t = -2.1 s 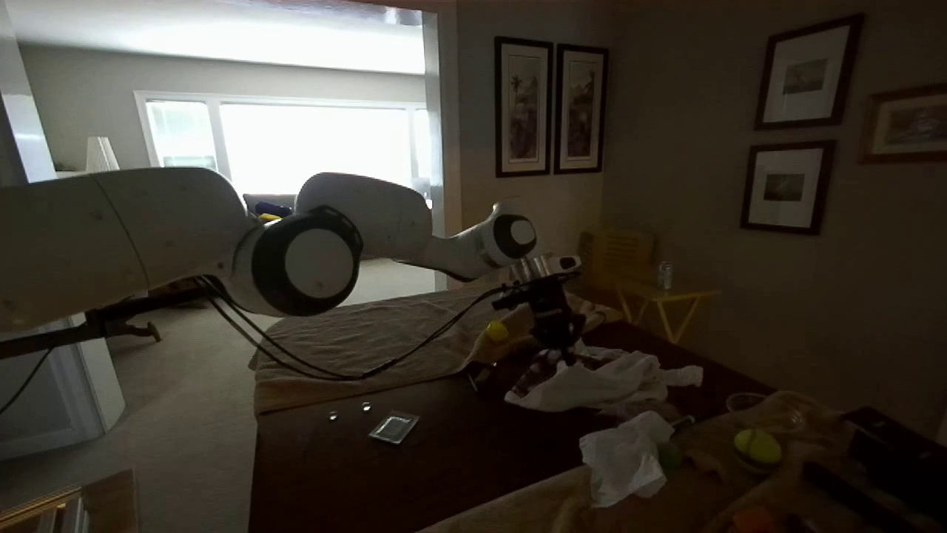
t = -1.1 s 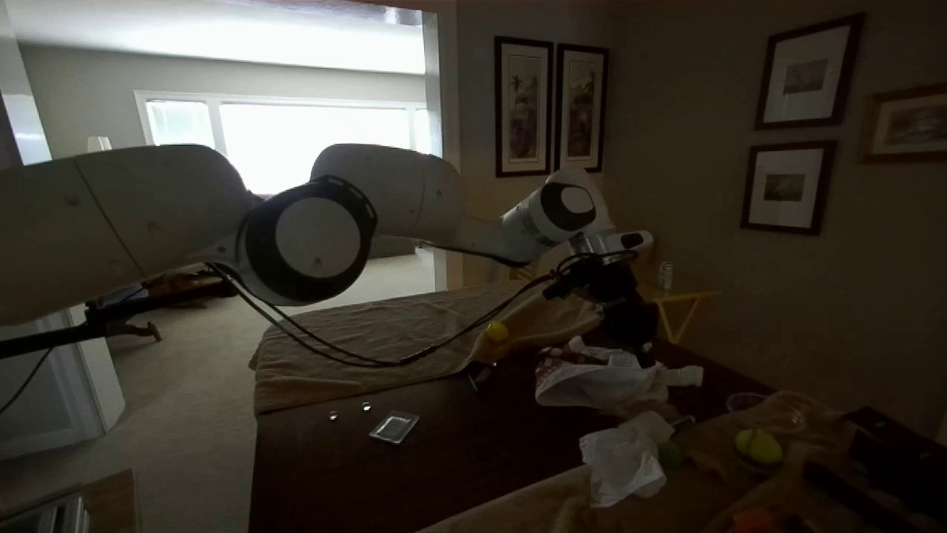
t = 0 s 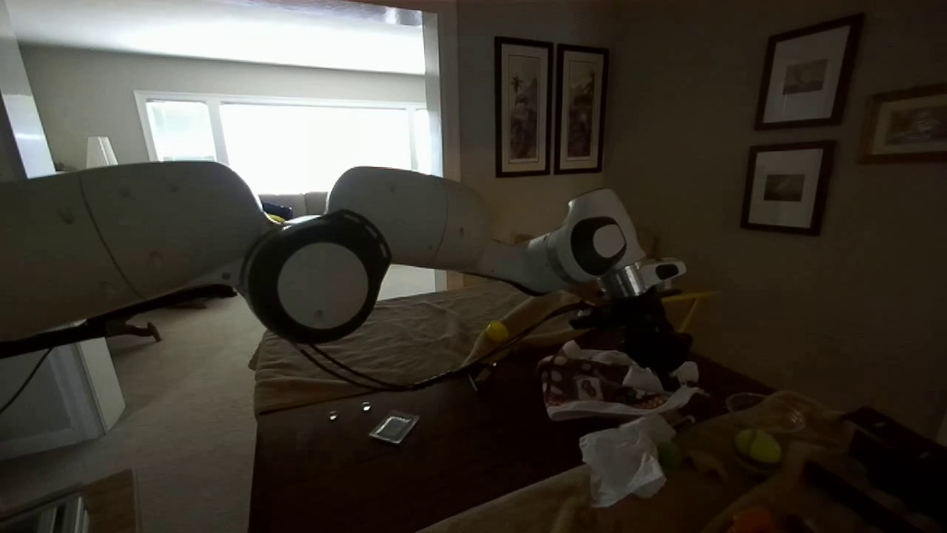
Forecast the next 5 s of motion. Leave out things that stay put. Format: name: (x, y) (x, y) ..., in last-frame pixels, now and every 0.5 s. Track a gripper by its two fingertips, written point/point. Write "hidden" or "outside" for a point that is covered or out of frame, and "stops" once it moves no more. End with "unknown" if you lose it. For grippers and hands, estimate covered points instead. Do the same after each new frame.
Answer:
gripper: (677, 387)/(674, 387) (640, 356)/(616, 357) (563, 335)/(530, 339) (553, 361)/(517, 365) (564, 360)/(529, 376) (565, 358)/(532, 376) (578, 351)/(544, 371) (568, 348)/(535, 366) (565, 355)/(532, 373) (566, 364)/(534, 381) (562, 373)/(548, 381)

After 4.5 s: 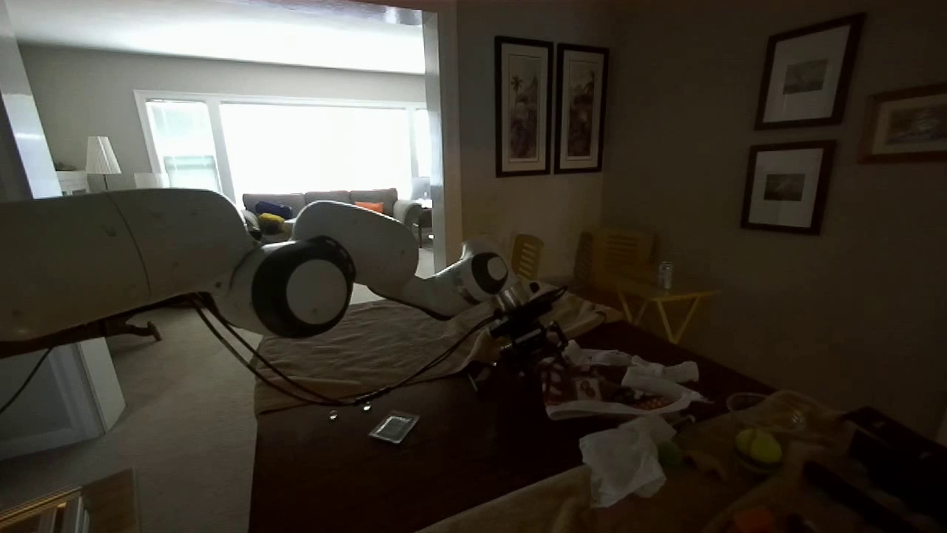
white plastic bag with red print: (614, 383) (614, 383) (608, 381) (570, 368) (531, 351) (542, 356) (559, 363) (566, 366) (569, 376) (572, 383) (573, 388)
gripper: (566, 365)/(535, 381) (562, 374)/(549, 381) (553, 369)/(550, 371) (524, 332)/(521, 334) (498, 309)/(495, 310) (525, 310)/(522, 311) (555, 313)/(552, 313) (575, 318)/(572, 318) (589, 345)/(586, 344) (599, 390)/(596, 389) (600, 397)/(597, 395)

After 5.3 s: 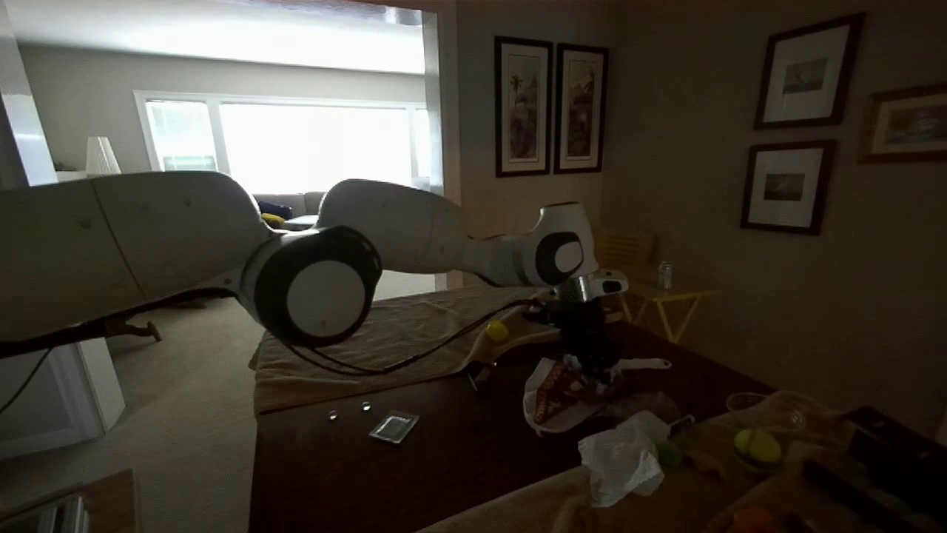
gripper: (607, 382)/(591, 376) (587, 343)/(571, 340) (557, 353)/(557, 353) (556, 384)/(556, 384) (553, 411)/(553, 411) (564, 389)/(564, 388) (587, 337)/(586, 337) (610, 362)/(610, 362) (606, 374)/(606, 375) (596, 319)/(595, 319) (587, 311)/(586, 311)

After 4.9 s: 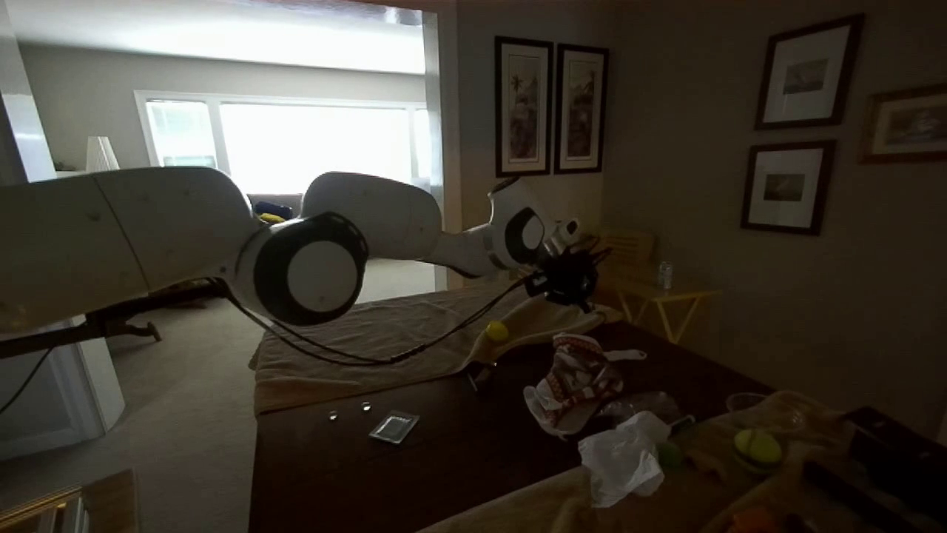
white plastic bag with red print: (576, 385) (576, 385) (576, 388) (574, 387) (573, 386) (573, 386) (573, 385) (573, 388) (571, 389) (560, 389) (555, 388)
gripper: (588, 309)/(588, 309) (581, 330)/(581, 330) (586, 346)/(586, 346) (577, 357)/(577, 357) (576, 348)/(576, 348) (591, 333)/(591, 333) (591, 336)/(591, 336) (580, 342)/(579, 342) (574, 352)/(574, 352) (548, 370)/(548, 370) (527, 351)/(527, 351)

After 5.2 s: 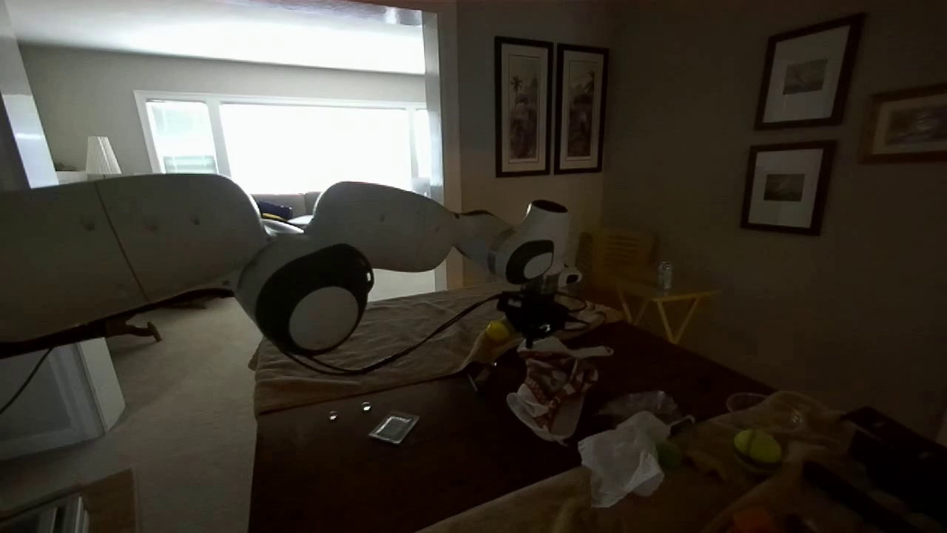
white plastic bag with red print: (555, 386) (555, 386) (555, 386) (555, 388) (555, 389) (562, 372) (569, 355) (579, 334) (596, 305) (596, 307) (597, 315)
gripper: (531, 346)/(530, 346) (544, 336)/(542, 336) (558, 333)/(538, 333) (567, 334)/(531, 340) (561, 347)/(529, 360) (548, 358)/(531, 371) (553, 339)/(550, 343) (578, 273)/(575, 277) (597, 234)/(595, 238) (594, 258)/(591, 262) (599, 262)/(596, 266)

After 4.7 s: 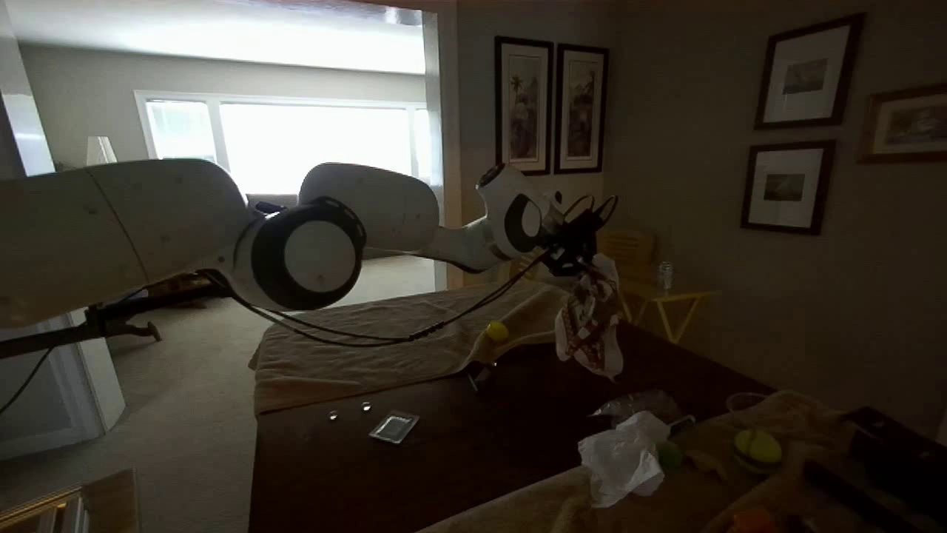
white plastic bag with red print: (592, 318) (601, 310) (597, 314) (570, 341) (564, 345) (563, 352) (562, 358) (563, 361) stops
gripper: (594, 269)/(591, 272) (603, 249)/(600, 253) (595, 268)/(592, 271) (558, 318)/(553, 320) (570, 315)/(565, 315) (575, 330)/(570, 328) (548, 347)/(544, 344) (549, 358)/(546, 354) (569, 362)/(556, 348) (580, 322)/(551, 312) (569, 328)/(535, 326)

